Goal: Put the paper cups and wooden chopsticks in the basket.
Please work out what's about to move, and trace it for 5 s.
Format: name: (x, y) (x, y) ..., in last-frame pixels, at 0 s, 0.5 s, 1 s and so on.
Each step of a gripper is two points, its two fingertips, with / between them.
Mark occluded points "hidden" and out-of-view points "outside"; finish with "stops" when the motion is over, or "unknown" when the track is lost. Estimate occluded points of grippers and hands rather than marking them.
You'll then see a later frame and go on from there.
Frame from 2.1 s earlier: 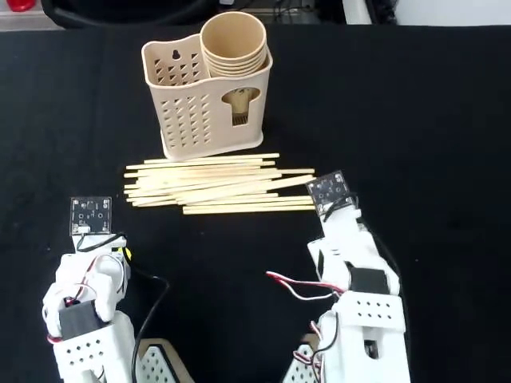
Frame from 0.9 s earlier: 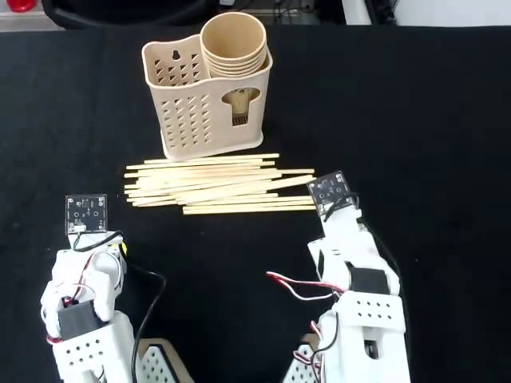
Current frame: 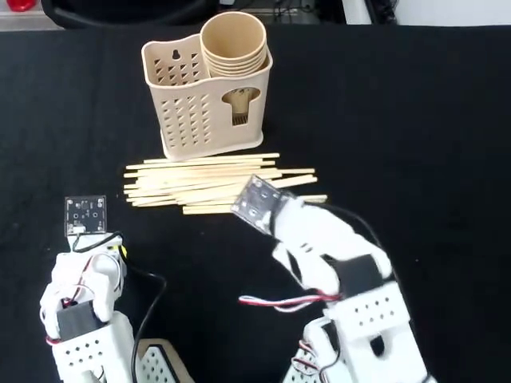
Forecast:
wooden chopstick: (255, 200) (255, 200) (255, 200) (255, 201) (253, 203) (252, 205) (236, 193) (198, 160) (168, 111) (153, 63) hidden
wooden chopstick: (255, 205) (255, 205) (255, 205) (255, 207) (254, 213) (254, 218) (254, 221) stops
wooden chopstick: (255, 210) (255, 210) (255, 210) (255, 212) (254, 217) (254, 223) (254, 226) stops
right gripper: (284, 247)/(290, 241) (257, 232)/(262, 222) (230, 217)/(234, 203) (213, 208)/(216, 193) (210, 209)/(212, 197) (206, 209)/(208, 201) (192, 190)/(194, 185) (162, 144)/(166, 139) (136, 87)/(141, 82) (108, 15)/(115, 14) (130, 0)/(139, 0)

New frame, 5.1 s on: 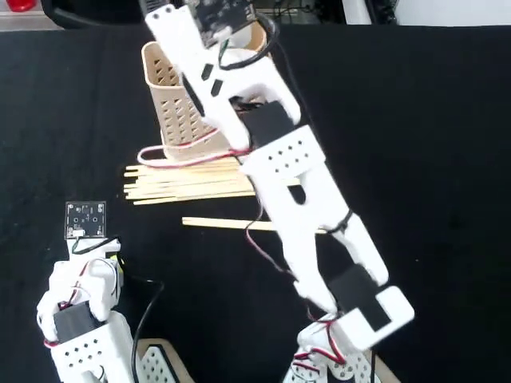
wooden chopstick: (254, 223) (254, 223) (254, 223) (254, 223) (254, 223) (254, 223) (253, 226) (253, 232) stops
wooden chopstick: (254, 227) (254, 227) (254, 227) (254, 227) (254, 227) (254, 227) (254, 231) (253, 237) stops
right gripper: (137, 0)/(147, 0) (152, 1)/(175, 0) (168, 37)/(194, 29) (186, 144)/(199, 125) (198, 227)/(202, 207) (200, 231)/(204, 212) (201, 234)/(205, 216) (202, 236)/(205, 219) (203, 242)/(207, 224) (203, 239)/(205, 227) (201, 233)/(203, 226)

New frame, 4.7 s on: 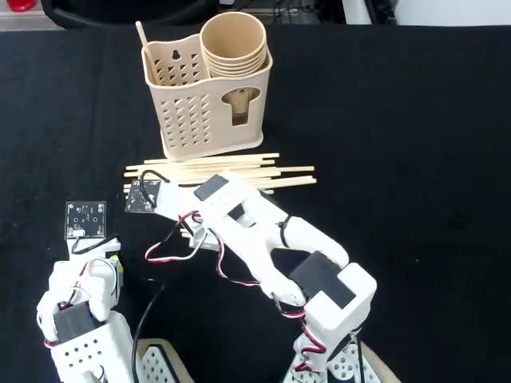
wooden chopstick: (252, 233) (251, 229) hidden (182, 119) (163, 54) (175, 45) (169, 77) stops
wooden chopstick: (253, 238) (252, 234) hidden (180, 122) (166, 53) (179, 44) (172, 76) stops
right gripper: (202, 237)/(204, 229) (197, 224)/(199, 217) (175, 174)/(179, 168) (144, 86)/(151, 81) (120, 0)/(130, 0) (142, 0)/(152, 0) (150, 22)/(176, 11) (174, 106)/(188, 87) (198, 184)/(202, 162) (207, 187)/(210, 169) (216, 193)/(218, 178)

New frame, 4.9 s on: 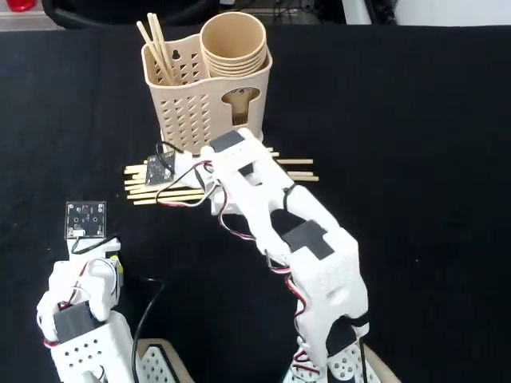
wooden chopstick: (205, 198) (213, 216) (241, 234) (255, 245) hidden hidden hidden hidden (250, 249) stops
wooden chopstick: (197, 192) (204, 212) (233, 231) (249, 239) hidden hidden hidden hidden (249, 244) stops
left gripper: (97, 276)/(105, 276) (97, 276)/(105, 276) (97, 276)/(105, 276) (97, 276)/(105, 276) (97, 276)/(105, 276) (97, 276)/(105, 276) (96, 276)/(104, 276) (86, 280)/(94, 279) (81, 282)/(89, 281) stops
right gripper: (215, 189)/(217, 174) (220, 209)/(222, 194) (250, 233)/(252, 219) (246, 244)/(249, 228) (214, 244)/(217, 226) (202, 245)/(206, 228) (197, 251)/(201, 233) (197, 251)/(202, 232) (195, 247)/(200, 233) (193, 245)/(196, 234) (192, 245)/(195, 235)

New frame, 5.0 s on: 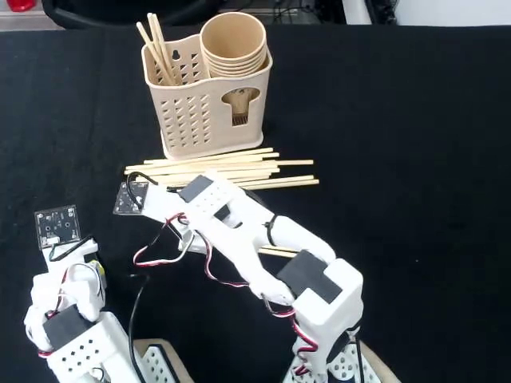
wooden chopstick: (250, 250) hidden hidden (250, 250) (246, 239) hidden (166, 131) (163, 93) (173, 52) (168, 64) (164, 75)
wooden chopstick: (249, 245) hidden hidden (249, 246) (245, 235) hidden (168, 136) (165, 100) (174, 60) (169, 73) (167, 88)
right gripper: (192, 245)/(195, 235) (200, 250)/(204, 233) (197, 247)/(200, 234) (193, 244)/(196, 236) (193, 231)/(195, 224) (178, 198)/(181, 191) (138, 127)/(145, 119) (111, 43)/(122, 35) (135, 3)/(145, 1) (142, 21)/(154, 13) (164, 62)/(180, 48)

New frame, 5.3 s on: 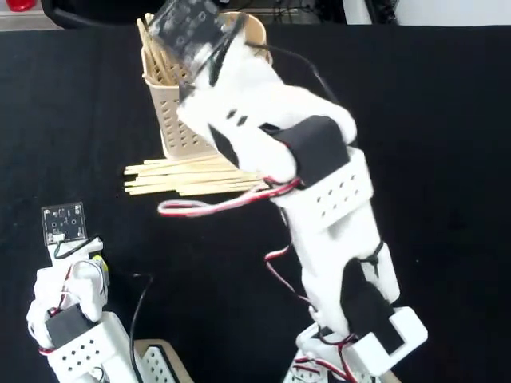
wooden chopstick: (249, 188) (249, 188) (249, 188) (249, 188) (249, 188) (250, 195) (252, 209) (253, 215) (246, 208) (208, 169) (171, 131)
right gripper: (177, 86)/(195, 69) (200, 209)/(204, 189) (213, 206)/(216, 187) (212, 197)/(214, 180) (204, 194)/(207, 181) (197, 196)/(199, 184) (193, 208)/(195, 195) (192, 218)/(194, 207) (184, 206)/(186, 199) (148, 151)/(153, 143) (112, 96)/(119, 87)

